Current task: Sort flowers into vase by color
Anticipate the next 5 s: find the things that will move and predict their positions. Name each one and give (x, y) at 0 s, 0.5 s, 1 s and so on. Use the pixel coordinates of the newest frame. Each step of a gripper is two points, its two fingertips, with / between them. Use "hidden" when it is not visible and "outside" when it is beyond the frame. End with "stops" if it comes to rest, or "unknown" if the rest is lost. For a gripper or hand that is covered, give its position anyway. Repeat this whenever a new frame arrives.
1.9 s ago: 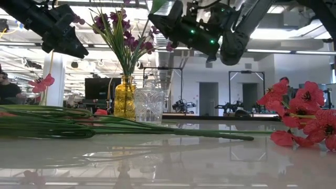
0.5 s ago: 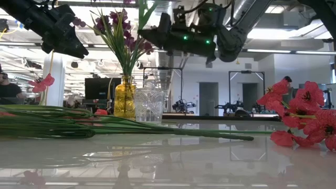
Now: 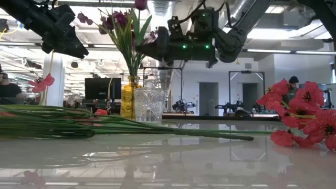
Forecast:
purple tulip: (167, 127) (167, 127) (167, 127) (167, 127) (167, 127) (167, 127) (167, 127) (163, 109) (148, 34) hidden (162, 8)
robot's left gripper: (84, 57)/(88, 54) (84, 57)/(88, 55) (84, 57)/(88, 55) (87, 63)/(90, 61) (98, 65)/(97, 61) (98, 57)/(93, 52) (98, 56)/(92, 52) (98, 60)/(93, 56) (99, 63)/(93, 59) (98, 62)/(91, 58) (97, 61)/(90, 56)
robot's right gripper: (137, 49)/(137, 49) (137, 54)/(138, 54) (144, 60)/(147, 62) (176, 48)/(173, 55) (176, 67)/(173, 77) (171, 113)/(173, 113) (179, 132)/(180, 128) (174, 124)/(174, 124) outside outside (165, 1)/(165, 1)

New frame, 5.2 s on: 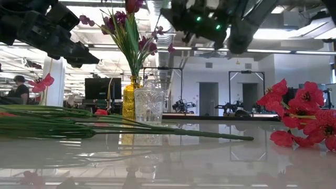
yellow glass vase: (133, 98) (132, 98) (130, 98) (116, 98) (102, 98) (91, 98) (93, 98) (96, 98) stops
purple flower bunch: (131, 48) (131, 48) (129, 49) (120, 47) (110, 45) (103, 44) (105, 44) (107, 44) stops
purple tulip: (134, 49) (134, 49) (132, 48) (117, 46) (101, 43) (90, 41) (91, 42) stops
purple tulip: (162, 8) (155, 15) (151, 23) (151, 15) (152, 8) (154, 2) (162, 2) (170, 2) (175, 3) stops
robot's left gripper: (98, 60)/(91, 55) (98, 63)/(92, 60) (99, 64)/(92, 60) (98, 65)/(91, 62) (84, 67)/(79, 61) (59, 75)/(57, 73) (73, 98)/(70, 99) (77, 82)/(74, 82) (78, 59)/(76, 56) (78, 59)/(76, 56) (85, 50)/(83, 50)
robot's right gripper: (160, 13)/(160, 13) (154, 17)/(154, 17) (147, 30)/(147, 30) (144, 30)/(144, 30) (145, 4)/(145, 4) outside outside stops

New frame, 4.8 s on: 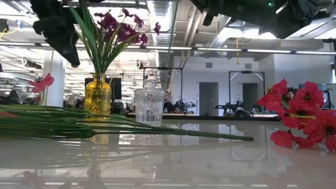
purple tulip: (175, 3) (175, 3) (175, 3) (171, 2) (145, 1) (134, 1) (131, 1) (127, 1) (123, 1) (122, 1) (120, 2)
robot's left gripper: (80, 63)/(77, 64) (80, 34)/(77, 31) (63, 30)/(63, 27) (52, 29)/(56, 30) (53, 43)/(60, 43) (59, 30)/(65, 29) (54, 22)/(61, 22) (63, 35)/(70, 39) (76, 52)/(82, 53) (77, 55)/(80, 56) (78, 56)/(78, 56)

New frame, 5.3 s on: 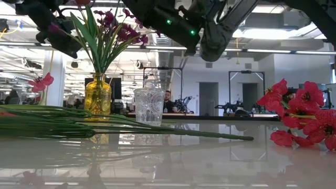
yellow glass vase: (98, 98) (98, 98) (92, 98) (89, 99) (89, 99) (89, 99) (89, 99) stops
purple flower bunch: (108, 45) (108, 45) (101, 47) (96, 49) stops
purple tulip: (93, 44) (93, 44) (87, 48) (82, 51) (82, 51) (82, 51) (87, 51) (88, 51) stops
purple tulip: (119, 2) (120, 3) (114, 10) (107, 15) (105, 15) (109, 16) (109, 19) (98, 24) (106, 18) (100, 27) (101, 26)
robot's left gripper: (76, 57)/(76, 57) (77, 57)/(77, 57) (77, 57)/(77, 57) (77, 58)/(77, 58) (79, 61)/(79, 61) (90, 70)/(90, 70) (94, 88)/(94, 88) (95, 91)/(95, 91) stops
robot's right gripper: outside outside (110, 19)/(110, 19) (111, 17)/(111, 17) (106, 20)/(107, 20) (110, 20)/(110, 20) (108, 23)/(108, 23) (102, 35)/(102, 35) (109, 22)/(109, 22) (107, 28)/(107, 28) (102, 30)/(102, 30)

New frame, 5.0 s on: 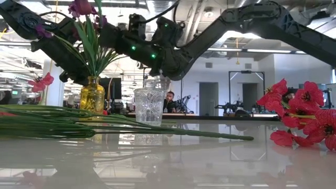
purple tulip: (90, 51) (90, 51) (90, 51) (90, 51) (90, 51) (90, 51) (90, 51) (90, 51) (90, 50) (91, 50) (97, 51)
purple tulip: (101, 26) (58, 95) (50, 109) (50, 109) (50, 109) (50, 109) (50, 110) (51, 83) (67, 41) (93, 11) (127, 12)
red flower bunch with long green leaves: (94, 121) (94, 122) (93, 122) (93, 122) (93, 122) (93, 122) (93, 122) (82, 121) (75, 121) stops
robot's right gripper: (102, 30)/(102, 30) (95, 32)/(96, 33) (118, 11)/(120, 12) (113, 42)/(110, 44) (79, 84)/(76, 80) (85, 113)/(80, 106) (90, 123)/(85, 118) (87, 111)/(86, 111) (91, 27)/(91, 27) (99, 3)/(98, 3) (151, 27)/(151, 27)

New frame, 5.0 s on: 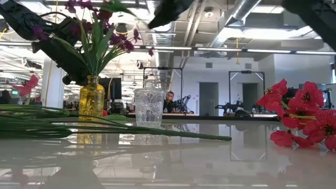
yellow glass vase: (92, 99) (93, 99) (94, 99) (97, 99) (100, 99) stops
purple flower bunch: (95, 47) (96, 47) (96, 46) (99, 46) (102, 47) (104, 47) stops
purple tulip: (97, 51) (96, 50) (96, 50) (98, 49) (101, 49) (103, 49) (103, 49) (103, 49) (104, 49) (105, 50) (107, 50)
purple tulip: (127, 12) (130, 8) (134, 5) (129, 7) (123, 11) (119, 14) (131, 10) (175, 40) (214, 95) (215, 107) (216, 119)
robot's left gripper: (99, 92)/(99, 92) (99, 91)/(99, 91) (102, 92)/(102, 92) (103, 95)/(103, 95) (102, 99)/(102, 99) (101, 98)/(101, 98) (96, 87)/(96, 87) (96, 85)/(96, 85) (100, 82)/(100, 82) (106, 76)/(106, 76) (106, 77)/(106, 77)
robot's right gripper: (151, 27)/(151, 27) (174, 3)/(174, 3) (140, 0)/(140, 0) (119, 19)/(119, 19) (116, 17)/(116, 17) (117, 26)/(117, 26) (129, 7)/(129, 7) (173, 39)/(173, 39) (216, 99)/(218, 100) (221, 107)/(228, 108) (236, 125)/(245, 124)

